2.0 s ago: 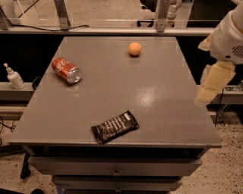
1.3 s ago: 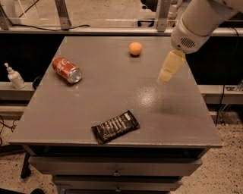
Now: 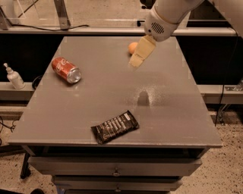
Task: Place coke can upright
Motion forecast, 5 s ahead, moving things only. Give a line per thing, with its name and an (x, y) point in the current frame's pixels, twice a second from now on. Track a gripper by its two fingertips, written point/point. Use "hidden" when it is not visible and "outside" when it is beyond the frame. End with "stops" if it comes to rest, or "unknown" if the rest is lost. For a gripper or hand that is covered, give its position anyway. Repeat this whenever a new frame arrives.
red coke can: (66, 70) (66, 70) (66, 70) (66, 70) (66, 70) (66, 70) (66, 70) (66, 70) (66, 70) (69, 68) (72, 62)
robot gripper: (132, 68)/(150, 33) (103, 52)/(127, 24) (73, 36)/(104, 15) (55, 38)/(90, 18) (49, 48)/(84, 29) (49, 59)/(84, 40) (47, 66)/(82, 46) (49, 69)/(82, 50) (51, 73)/(82, 54) (58, 74)/(81, 58) (64, 69)/(80, 56)

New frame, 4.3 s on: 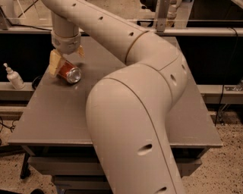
red coke can: (66, 70) (71, 64) (73, 58) (74, 51) (73, 49) (80, 46) (90, 41) (102, 45) (115, 49) (124, 52) (125, 52)
robot gripper: (52, 75)/(82, 56) (63, 72)/(80, 58) (66, 65)/(81, 52) (65, 56)/(80, 47) (63, 53)/(74, 44) (70, 49)/(79, 41) (79, 44)/(86, 36) (93, 49)/(100, 40) (106, 54)/(113, 43) (116, 58)/(123, 46) (117, 58)/(124, 46)

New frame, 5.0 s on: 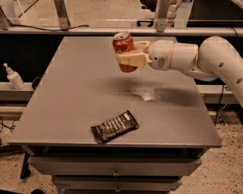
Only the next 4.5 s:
red coke can: (125, 52) (140, 50) (155, 51) (163, 60) (168, 66) (172, 68) (174, 70) (174, 71) (175, 72) (175, 73)
robot gripper: (117, 58)/(124, 46) (132, 56)/(138, 43) (147, 57)/(153, 44) (155, 66)/(162, 54) (160, 70)/(167, 59) (163, 73)/(171, 62) (165, 74)/(173, 64) (174, 74)/(183, 54) (183, 74)/(193, 45) (188, 74)/(199, 38)

